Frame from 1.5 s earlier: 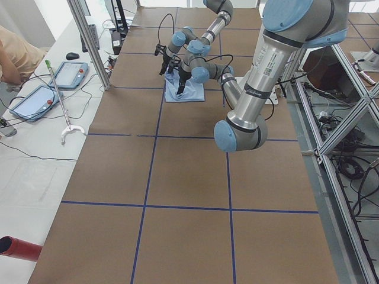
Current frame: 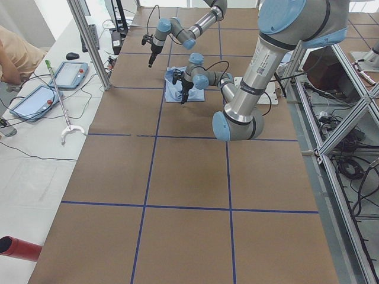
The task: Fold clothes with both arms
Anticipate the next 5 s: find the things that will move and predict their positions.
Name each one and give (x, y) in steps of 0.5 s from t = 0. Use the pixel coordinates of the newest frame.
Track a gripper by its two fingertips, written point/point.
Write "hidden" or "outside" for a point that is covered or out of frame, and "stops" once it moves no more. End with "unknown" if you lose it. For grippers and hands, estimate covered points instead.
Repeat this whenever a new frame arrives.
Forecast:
light blue shirt: (184, 85) (182, 86) (179, 87) (177, 88) (177, 88) (177, 88) (177, 88) (177, 88) (176, 86) stops
robot's left gripper: (183, 103)/(183, 94) (168, 104)/(169, 95) (146, 107)/(148, 98) (147, 101)/(151, 90) (155, 98)/(159, 87) stops
robot's right gripper: (150, 68)/(154, 61) (151, 68)/(154, 61) (150, 67)/(154, 60) (153, 68)/(156, 62) (161, 71)/(163, 64) (162, 74)/(165, 68) (165, 77)/(166, 73) (165, 77)/(166, 74) (164, 74)/(164, 74) (161, 70)/(161, 70) (155, 64)/(157, 59)

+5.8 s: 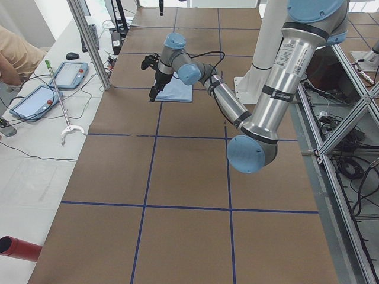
robot's left gripper: (152, 103)/(161, 93) (157, 139)/(167, 126) (170, 173)/(179, 156) (178, 187)/(186, 169) (173, 199)/(181, 180) (183, 202)/(190, 182) stops
robot's right gripper: (164, 14)/(163, 8) (188, 6)/(188, 0) (201, 5)/outside stops

